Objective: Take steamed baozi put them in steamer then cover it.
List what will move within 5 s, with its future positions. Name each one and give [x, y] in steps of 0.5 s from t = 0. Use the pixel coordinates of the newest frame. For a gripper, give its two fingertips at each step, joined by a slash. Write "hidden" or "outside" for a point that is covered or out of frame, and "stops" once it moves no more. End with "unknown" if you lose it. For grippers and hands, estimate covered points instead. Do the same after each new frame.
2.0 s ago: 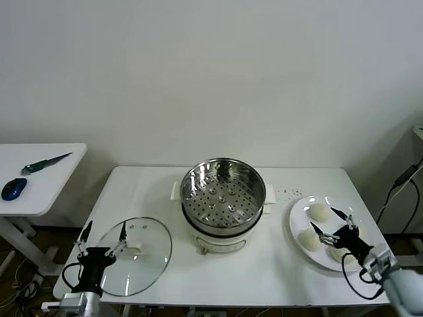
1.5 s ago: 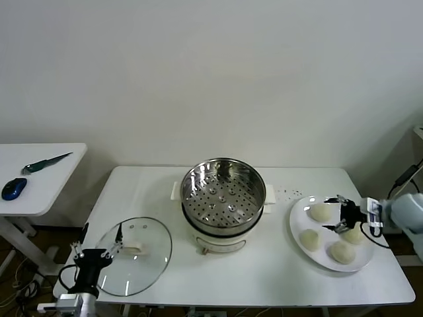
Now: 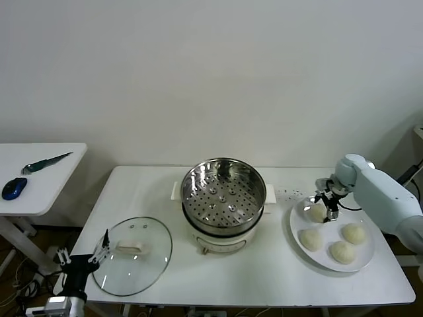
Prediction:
white baozi: [319, 212] [317, 209] [295, 170] [251, 153] [230, 168] [221, 179] [221, 182] stops
robot's right gripper: [318, 206]/[325, 225] [313, 196]/[321, 213] [277, 153]/[291, 168] [226, 153]/[246, 160] [212, 172]/[233, 174] [212, 184]/[234, 185] [217, 174]/[241, 177] [269, 158]/[287, 178] [307, 200]/[316, 224] [312, 227]/[319, 250] [310, 231]/[316, 252]

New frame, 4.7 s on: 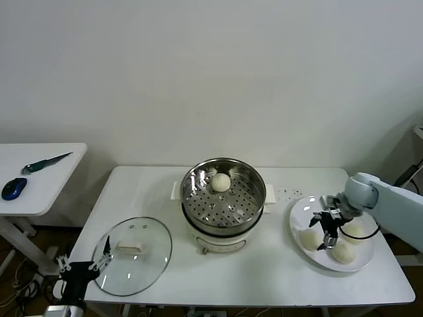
white baozi: [311, 239] [311, 239] [300, 204] [290, 169] [259, 180] [228, 191] [203, 200] stops
robot's left gripper: [75, 236]/[108, 235] [75, 236]/[109, 236] [77, 235]/[110, 235] [87, 231]/[119, 232] [89, 227]/[122, 229] [89, 227]/[122, 229] [89, 227]/[122, 229] [88, 228]/[121, 230] [85, 226]/[119, 227] [84, 226]/[118, 228] [83, 228]/[116, 229]
robot's right gripper: [312, 229]/[318, 253] [310, 232]/[315, 250] [310, 207]/[314, 224] [279, 156]/[282, 174] [228, 157]/[231, 176] [205, 186]/[209, 204] [202, 190]/[207, 212] [232, 169]/[239, 192] [298, 187]/[308, 212] [332, 228]/[343, 254] [345, 241]/[356, 267]

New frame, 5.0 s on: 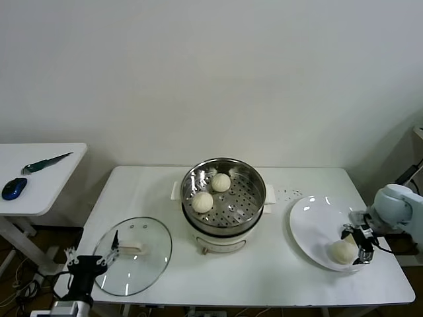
white baozi: [342, 252] [342, 251] [341, 249] [334, 235] [307, 190] [262, 169] [238, 191] [227, 214] stops
robot's left gripper: [83, 228]/[116, 229] [83, 228]/[116, 230] [79, 228]/[113, 230] [79, 229]/[113, 230] [80, 231]/[114, 232] [82, 232]/[115, 233] [80, 234]/[114, 235] [82, 236]/[114, 237] [81, 236]/[114, 237] [82, 233]/[115, 234] [85, 229]/[117, 230]
robot's right gripper: [345, 241]/[356, 267] [340, 240]/[351, 265] [338, 241]/[348, 263] [328, 226]/[339, 246] [294, 171]/[311, 186] [243, 169]/[264, 176] [220, 204]/[242, 205] [218, 216]/[240, 215] [218, 202]/[244, 205] [261, 164]/[281, 182] [329, 198]/[339, 222]

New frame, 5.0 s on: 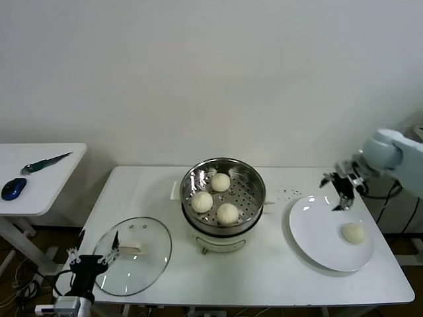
white baozi: [354, 233] [354, 233] [354, 233] [347, 222] [338, 208] [306, 175] [269, 169] [241, 181] [243, 194] stops
robot's left gripper: [85, 229]/[117, 230] [83, 232]/[116, 233] [84, 234]/[116, 235] [83, 235]/[116, 236] [86, 235]/[118, 237] [94, 234]/[126, 236] [98, 233]/[130, 235] [97, 232]/[128, 234] stops
robot's right gripper: [329, 198]/[339, 222] [355, 221]/[362, 245] [355, 225]/[361, 248] [352, 224]/[357, 245] [345, 212]/[349, 230] [302, 166]/[306, 183] [256, 156]/[259, 174] [242, 177]/[246, 194] [242, 187]/[247, 204] [243, 180]/[248, 202] [246, 159]/[249, 182]

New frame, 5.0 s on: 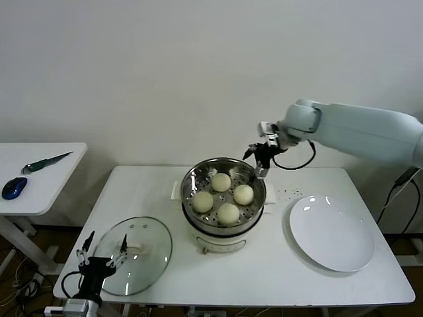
glass lid with white handle: [132, 256] [132, 256] [132, 256] [132, 256] [132, 256] [132, 256] [131, 255] [131, 253] [123, 248] [122, 229] [123, 207]
robot's left gripper: [94, 231]/[126, 233] [93, 227]/[125, 230] [91, 222]/[123, 227] [102, 219]/[121, 236] [119, 234]/[128, 251] [127, 233]/[131, 250] [129, 225]/[132, 240] [131, 225]/[133, 235] [127, 225]/[127, 227] [108, 209]/[108, 210] [119, 180]/[120, 182]
robot's right gripper: [246, 159]/[249, 182] [260, 147]/[251, 169] [283, 157]/[264, 173] [330, 182]/[306, 190] [338, 204]/[314, 210] [340, 212]/[315, 219] [338, 216]/[314, 222] [338, 218]/[314, 224] [338, 217]/[314, 224] [337, 213]/[313, 221] [333, 206]/[310, 214]

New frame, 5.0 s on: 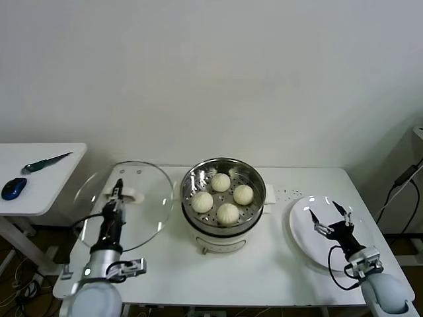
glass lid with white handle: [123, 207] [161, 199] [200, 191] [221, 188] [223, 190] stops
robot's left gripper: [119, 180]/[120, 182] [163, 163]/[164, 165] [203, 159]/[204, 161] [221, 161]/[221, 163] [224, 163]/[224, 165] [223, 166]/[223, 168] [222, 167]/[222, 168] [221, 166]/[222, 174] [215, 164]/[217, 184] [166, 171]/[181, 189] [118, 186]/[148, 194]
robot's right gripper: [333, 206]/[310, 214] [331, 201]/[308, 209] [338, 204]/[314, 211] [342, 207]/[318, 214] [341, 207]/[317, 215] [342, 206]/[318, 214] [341, 207]/[318, 214] [343, 207]/[319, 214] [347, 205]/[323, 212] [347, 206]/[322, 212] [344, 211]/[319, 217]

